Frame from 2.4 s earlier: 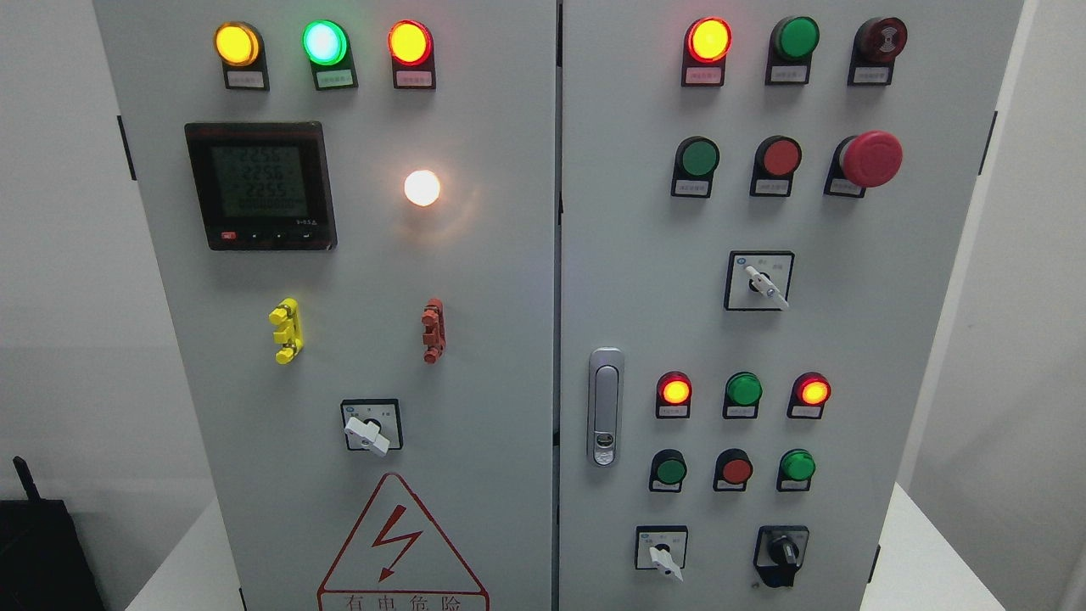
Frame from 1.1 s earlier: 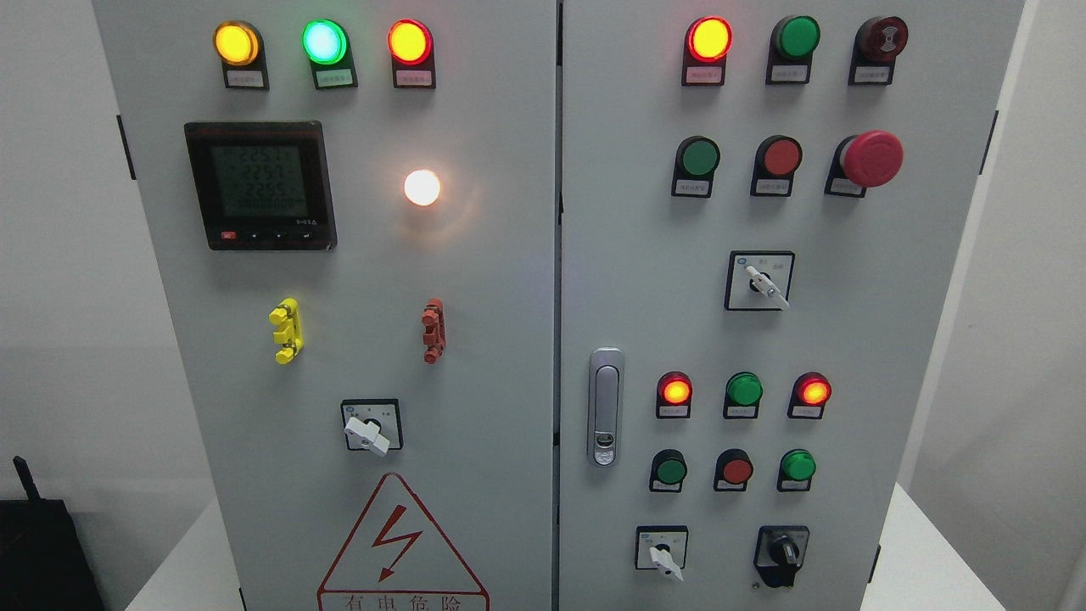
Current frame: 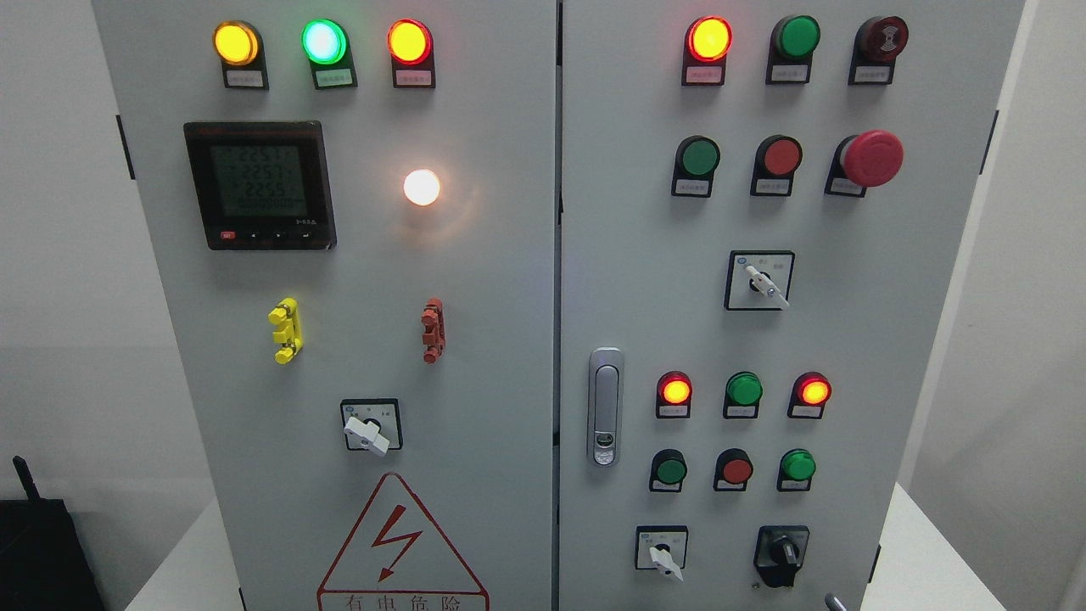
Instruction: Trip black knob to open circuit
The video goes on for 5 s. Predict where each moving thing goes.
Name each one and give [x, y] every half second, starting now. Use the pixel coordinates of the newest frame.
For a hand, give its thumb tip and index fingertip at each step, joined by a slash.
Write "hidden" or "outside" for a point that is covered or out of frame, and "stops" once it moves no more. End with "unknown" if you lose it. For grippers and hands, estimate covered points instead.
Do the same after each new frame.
right robot hand: [835, 609]/[830, 597] [831, 609]/[821, 582] [813, 609]/[799, 577] [809, 609]/[796, 577] [807, 609]/[793, 579] [804, 609]/[790, 580] [800, 609]/[786, 578] stops

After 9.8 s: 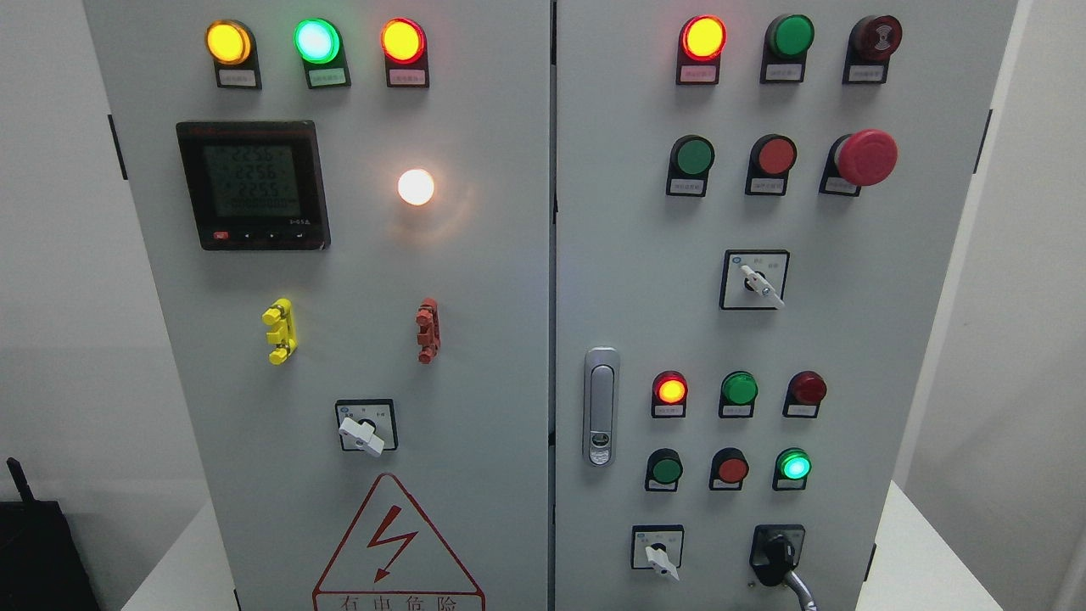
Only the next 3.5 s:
right robot hand: [804, 609]/[789, 575] [811, 609]/[794, 575] [821, 609]/[808, 582] [825, 609]/[816, 596] outside outside outside outside

